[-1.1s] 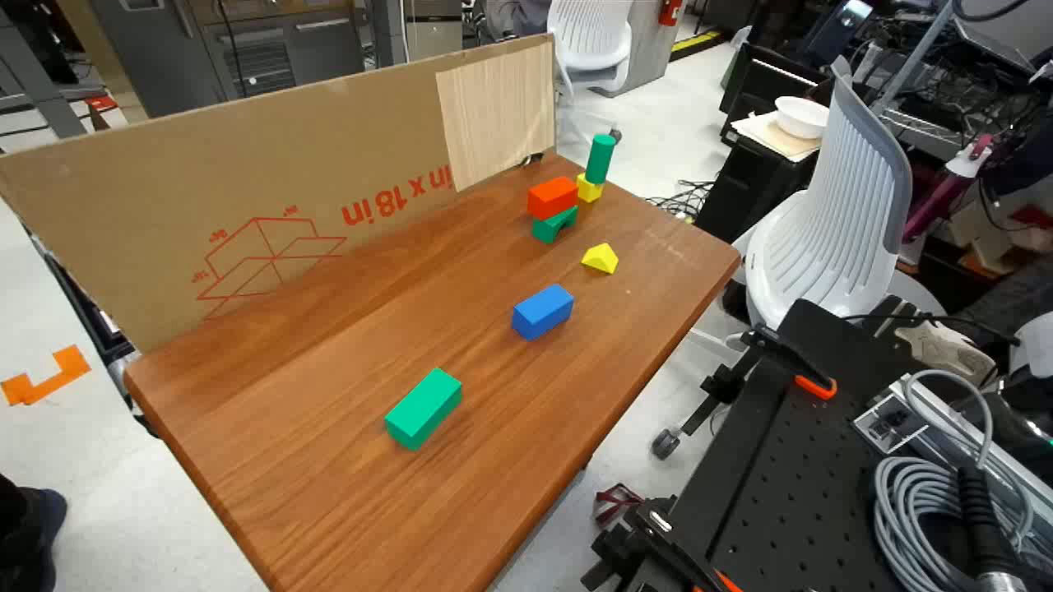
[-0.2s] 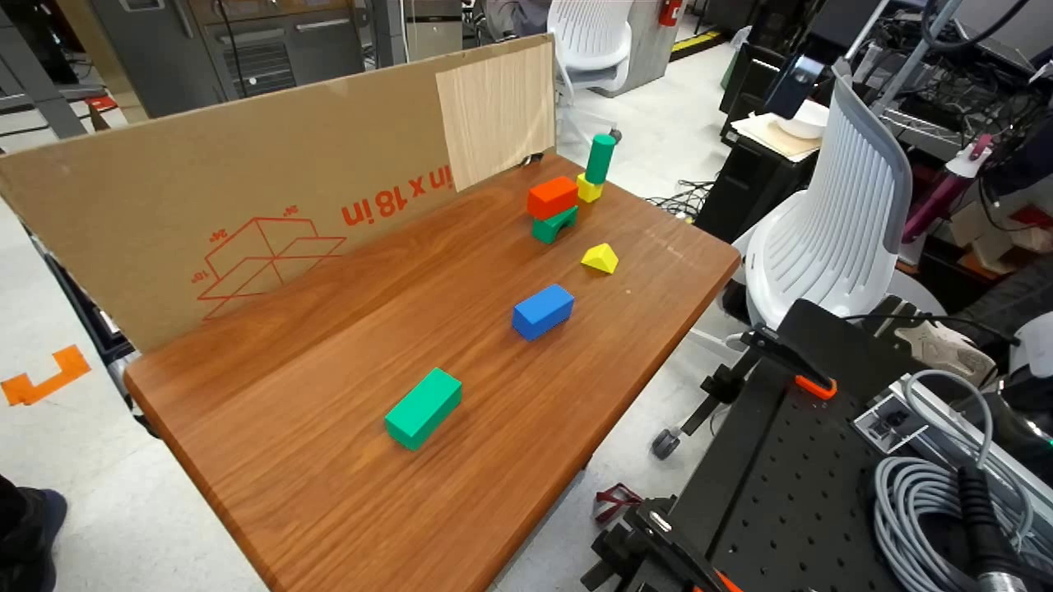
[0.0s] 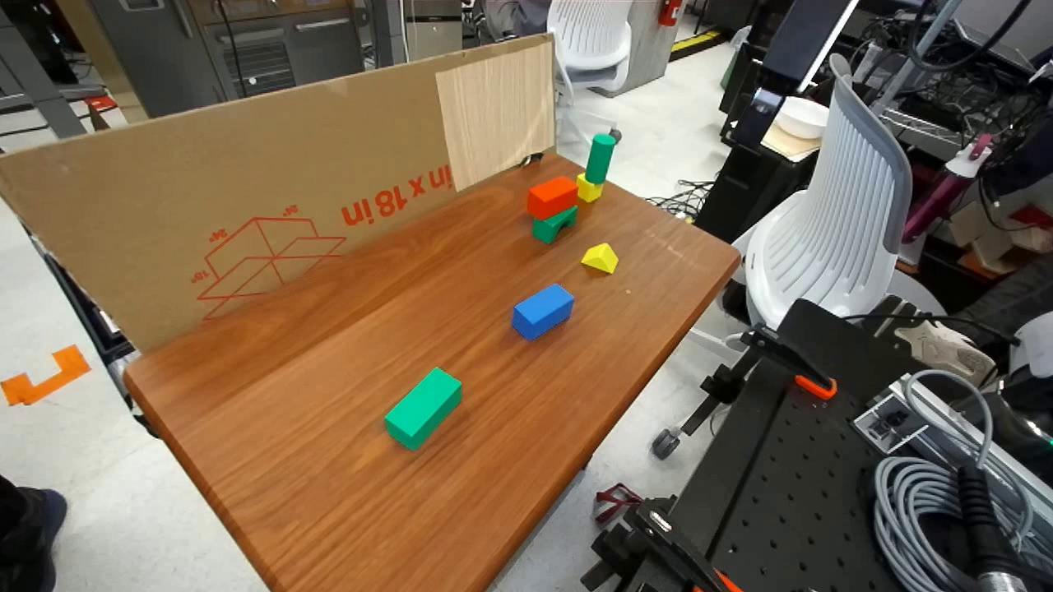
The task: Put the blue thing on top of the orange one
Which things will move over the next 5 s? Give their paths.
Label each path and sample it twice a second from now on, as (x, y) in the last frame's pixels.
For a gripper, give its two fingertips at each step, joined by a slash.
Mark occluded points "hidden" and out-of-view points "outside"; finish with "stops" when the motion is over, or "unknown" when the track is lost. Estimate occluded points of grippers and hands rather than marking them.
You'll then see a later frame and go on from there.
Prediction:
blue rectangular block: (543, 312) (543, 312) (543, 312) (543, 312) (543, 312) (543, 312) (543, 312) (547, 305) (553, 293) (560, 280) (587, 221)
gripper: (754, 131)/(744, 147) (713, 196)/(675, 227) (664, 216)/(618, 249) (631, 249)/(579, 285) (605, 260)/(549, 299) (590, 274)/(535, 316) (578, 278)/(523, 321) (573, 284)/(519, 327) (556, 297)/(519, 328) (564, 281)/(529, 311) (607, 208)/(573, 233)

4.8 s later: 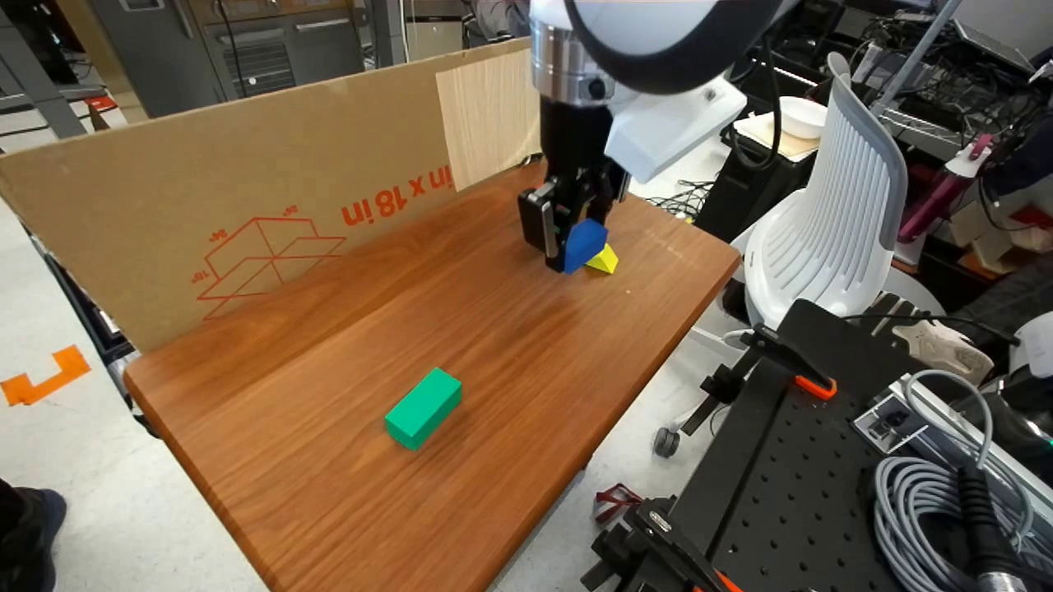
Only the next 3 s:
blue rectangular block: (579, 245) (596, 188) (577, 176) (569, 175) (561, 174) stops
gripper: (592, 236)/(558, 264) (610, 183)/(576, 207) (592, 174)/(558, 196) (588, 172)/(554, 193) (576, 172)/(543, 192) (572, 170)/(530, 195) (574, 155)/(525, 183)

